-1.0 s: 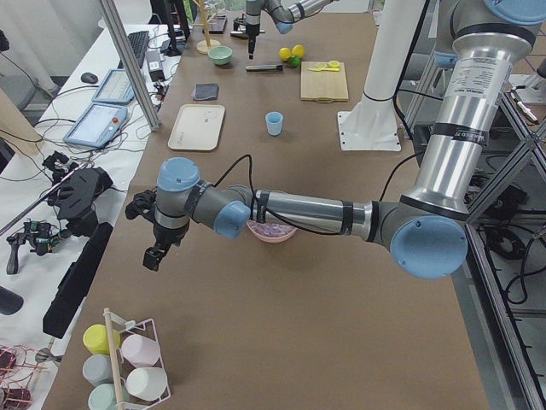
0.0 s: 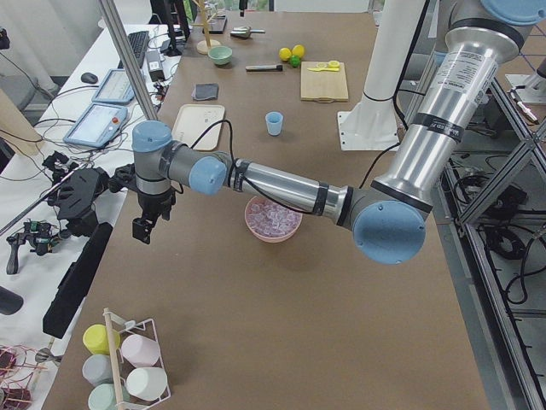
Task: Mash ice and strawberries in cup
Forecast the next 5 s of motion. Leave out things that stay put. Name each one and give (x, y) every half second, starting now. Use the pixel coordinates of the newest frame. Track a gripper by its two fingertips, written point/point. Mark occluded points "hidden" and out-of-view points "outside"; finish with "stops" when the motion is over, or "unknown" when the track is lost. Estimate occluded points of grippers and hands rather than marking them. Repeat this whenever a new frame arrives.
robot's left gripper: (146, 243)/(165, 222) (147, 235)/(160, 212) (154, 223)/(165, 200) (162, 232)/(171, 208) (162, 252)/(170, 227) (159, 268)/(167, 243) (156, 262)/(164, 237) (154, 260)/(163, 235) (153, 260)/(162, 235) (153, 259)/(163, 234) (157, 261)/(167, 236)
robot's right gripper: (241, 18)/(244, 11) (241, 14)/(243, 6) (243, 5)/outside (246, 8)/outside (247, 12)/(247, 1) (247, 12)/(247, 1) (247, 14)/(248, 2) (246, 14)/(248, 3) (246, 12)/(248, 1) stops

